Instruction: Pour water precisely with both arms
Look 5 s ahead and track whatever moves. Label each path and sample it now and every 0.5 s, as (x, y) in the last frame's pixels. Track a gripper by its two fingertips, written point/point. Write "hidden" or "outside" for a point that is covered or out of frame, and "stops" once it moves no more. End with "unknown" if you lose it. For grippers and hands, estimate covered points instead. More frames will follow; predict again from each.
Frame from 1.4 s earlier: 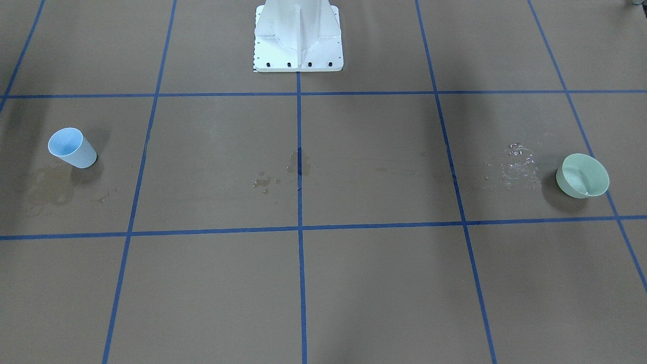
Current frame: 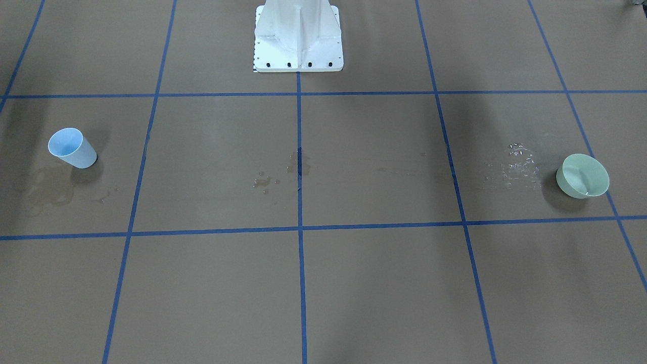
pale green bowl: (582, 176) (582, 176) (582, 176) (582, 176) (582, 176) (579, 183) (510, 192) (424, 201) (370, 205) (336, 206) (302, 207)
robot's left gripper: outside outside/(638, 178) (631, 182)/(599, 180) (615, 176)/(585, 175) (597, 175)/(589, 175) (591, 181)/(590, 181) (589, 201)/(588, 201) (460, 199)/(459, 199) (365, 198)/(364, 198) (327, 197)/(326, 197) (319, 197)/(318, 197)

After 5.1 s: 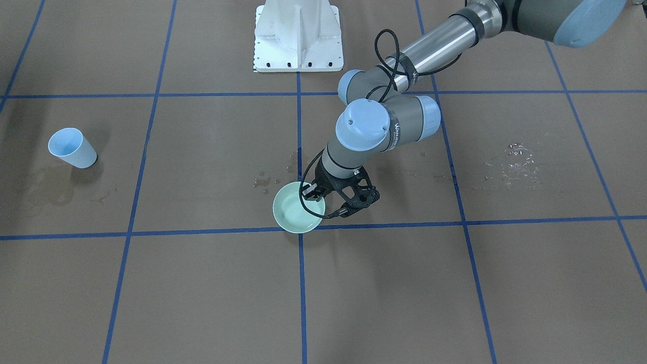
robot's left gripper: (319, 197)/(318, 197) (330, 191)/(307, 201) (360, 184)/(327, 198) (397, 177)/(367, 192) (407, 175)/(377, 188) (443, 159)/(412, 166) stops
robot's right gripper: outside outside outside outside (17, 110)/outside (52, 109)/(12, 97) (81, 117)/(45, 108) (88, 127)/(52, 119) (89, 134)/(53, 127) (93, 139)/(57, 132) (97, 143)/(62, 136)

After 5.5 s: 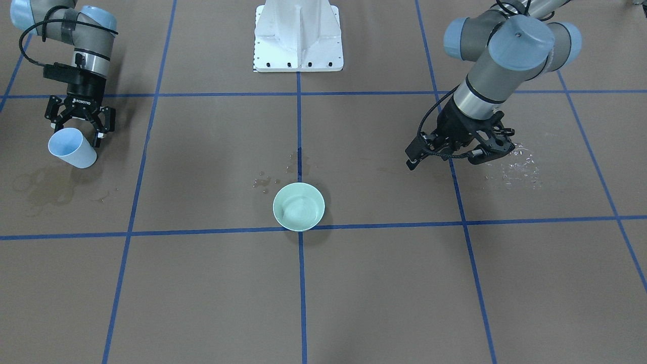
light blue cup: (72, 148) (67, 149) (67, 150) (67, 152) (67, 155) (68, 158) (73, 164) (126, 153) (181, 143) (226, 135) (242, 139)
robot's left gripper: (441, 159)/(411, 167) (441, 160)/(411, 168) (441, 160)/(410, 168) (440, 160)/(410, 168) (439, 159)/(409, 168) (439, 159)/(408, 167) (438, 158)/(408, 166) (438, 157)/(407, 165) (441, 158)/(410, 164) (471, 154)/(438, 156) (485, 152)/(452, 154)
robot's right gripper: (95, 146)/(59, 139) (86, 150)/(50, 141) (90, 154)/(54, 145) (88, 161)/(52, 151) (85, 164)/(49, 154) (81, 172)/(52, 164) (90, 177)/(57, 174) (169, 171)/(133, 176) (225, 151)/(193, 163) (244, 140)/(219, 158) (260, 143)/(237, 159)

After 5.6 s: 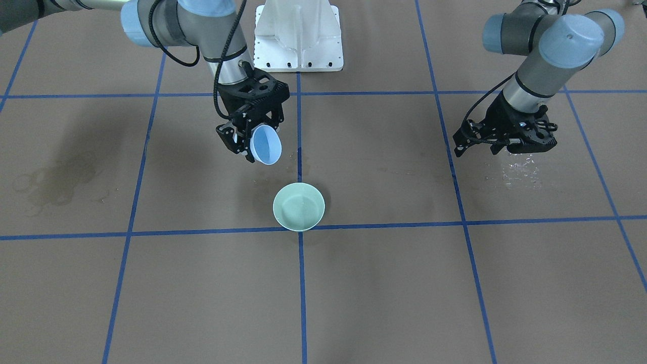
light blue cup: (262, 144) (277, 168) (280, 178) (277, 180) (271, 176) (268, 175) (269, 176) (211, 177) (129, 179) (59, 186) (33, 189)
robot's right gripper: (282, 148)/(261, 164) (292, 165)/(272, 181) (292, 178)/(271, 194) (289, 179)/(271, 196) (281, 172)/(265, 191) (280, 174)/(265, 193) (285, 177)/(269, 197) (268, 166)/(243, 186) (173, 179)/(136, 186) (41, 204)/(8, 194) outside

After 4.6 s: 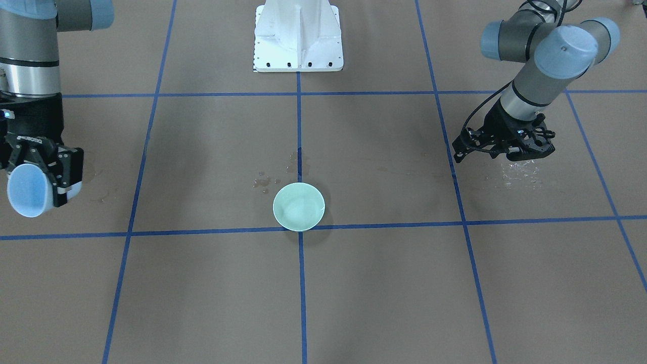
light blue cup: (39, 189) (30, 188) (21, 188) (11, 187) stops
robot's left gripper: (489, 156)/(457, 160) (488, 156)/(456, 160) (488, 156)/(456, 160) (488, 156)/(456, 160) (489, 156)/(457, 161) (489, 156)/(457, 161) (489, 157)/(457, 161) (489, 156)/(457, 160) (483, 157)/(450, 161) (427, 161)/(393, 165) (366, 179)/(330, 187)
robot's right gripper: (16, 202)/outside (6, 195)/outside (17, 198)/outside (13, 201)/outside (12, 201)/outside (16, 199)/outside (16, 198)/outside (12, 193)/outside (16, 182)/outside outside outside

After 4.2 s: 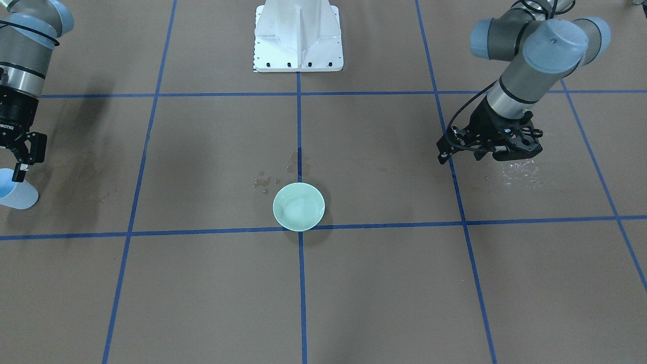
pale green bowl: (298, 206) (298, 206) (298, 206) (298, 206) (298, 206) (298, 206) (311, 202) (362, 185) (412, 168) (463, 156) (518, 160)
robot's left gripper: (465, 159)/(432, 162) (392, 167)/(357, 173) (357, 191)/(322, 198) (348, 192)/(314, 198) (340, 189)/(308, 193) (330, 195)/(309, 198) (321, 203)/(320, 203) (315, 196)/(315, 196) (371, 171)/(370, 171) (491, 155)/(490, 154) (550, 158)/(549, 158)
robot's right gripper: (10, 182)/outside outside outside outside outside outside outside outside outside outside outside

